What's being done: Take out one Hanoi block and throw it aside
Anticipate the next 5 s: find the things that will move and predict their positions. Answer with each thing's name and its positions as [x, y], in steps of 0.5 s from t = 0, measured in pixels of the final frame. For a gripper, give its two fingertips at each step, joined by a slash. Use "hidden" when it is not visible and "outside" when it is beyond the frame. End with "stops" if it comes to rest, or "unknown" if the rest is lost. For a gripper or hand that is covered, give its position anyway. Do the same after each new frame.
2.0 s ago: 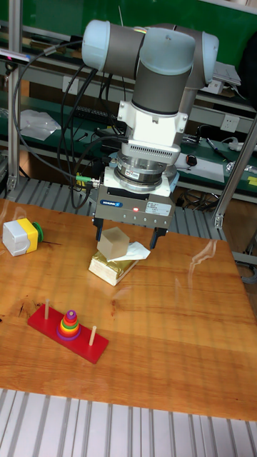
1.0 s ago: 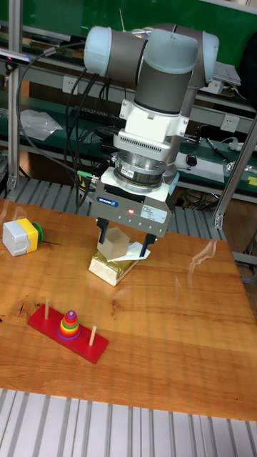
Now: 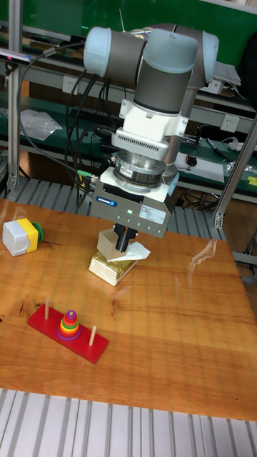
robot gripper: [118, 250]/[122, 252] [116, 250]/[121, 252] [115, 249]/[120, 251] [115, 247]/[120, 249] [115, 245]/[120, 246] [114, 243]/[120, 245] [114, 243]/[119, 245] [113, 243]/[119, 245] [110, 244]/[115, 246] [106, 245]/[112, 248] [105, 245]/[111, 248]

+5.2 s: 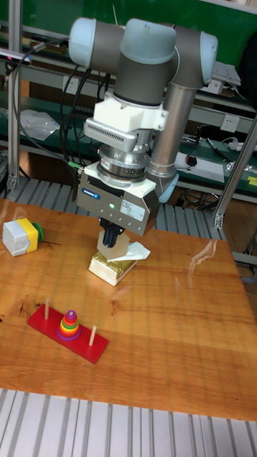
robot gripper: [105, 245]/[110, 248] [102, 246]/[108, 249] [99, 248]/[104, 250] [92, 251]/[98, 253] [82, 257]/[88, 259] [76, 262]/[83, 265] [75, 269]/[81, 272] [70, 280]/[77, 282] [68, 280]/[75, 282] [67, 278]/[73, 280] [72, 275]/[79, 277]

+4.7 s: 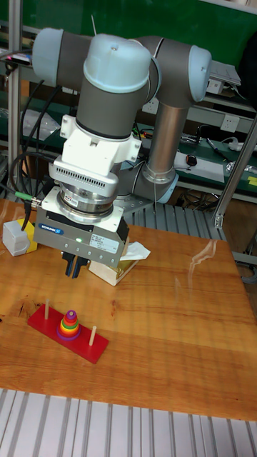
robot gripper: [68, 276]/[74, 278] [74, 275]/[80, 277] [77, 276]/[83, 278] [77, 280]/[83, 282] [75, 289]/[81, 291] [72, 301]/[78, 303] [69, 309]/[75, 311] [67, 311]/[75, 313] [66, 310]/[78, 312] [66, 310]/[80, 312] [67, 311]/[80, 313]

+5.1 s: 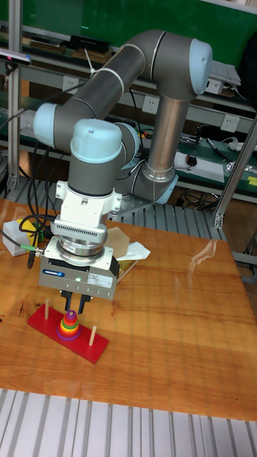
robot gripper: [67, 311]/[80, 314] [67, 312]/[80, 315] [66, 314]/[79, 317] [65, 314]/[79, 317] [64, 315]/[78, 318] [64, 316]/[77, 319] stops

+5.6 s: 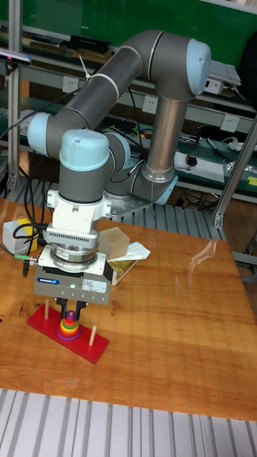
small purple ring: [71, 314] [71, 314] [70, 314] [69, 314] [69, 312] [69, 308] [69, 304] [74, 305] [86, 309] [99, 313] [114, 317]
robot gripper: [64, 318]/[77, 320] [63, 318]/[76, 320] [63, 317]/[76, 319] [63, 316]/[75, 318] [63, 314]/[75, 316] [62, 310]/[75, 312] [62, 306]/[75, 308] [68, 307]/[80, 309] [80, 311]/[92, 314] [92, 315]/[104, 318] [108, 319]/[120, 322]

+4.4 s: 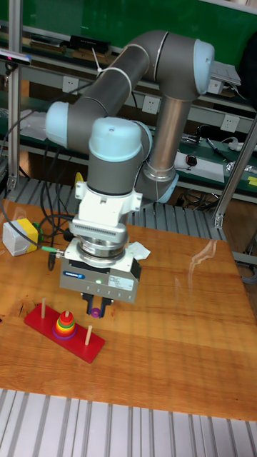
small purple ring: [96, 312] [111, 316] [123, 320] [135, 326] [134, 334] [133, 343] [133, 351] [131, 354] [130, 357] [129, 359] [129, 361]
robot gripper: [89, 314]/[101, 317] [105, 318]/[117, 322] [116, 322]/[128, 325] [128, 328]/[140, 332] [127, 336]/[139, 340] [127, 344]/[139, 348] [126, 352]/[138, 357] [125, 356]/[137, 360] [124, 359]/[136, 363] [123, 360]/[135, 365] [122, 362]/[134, 367]

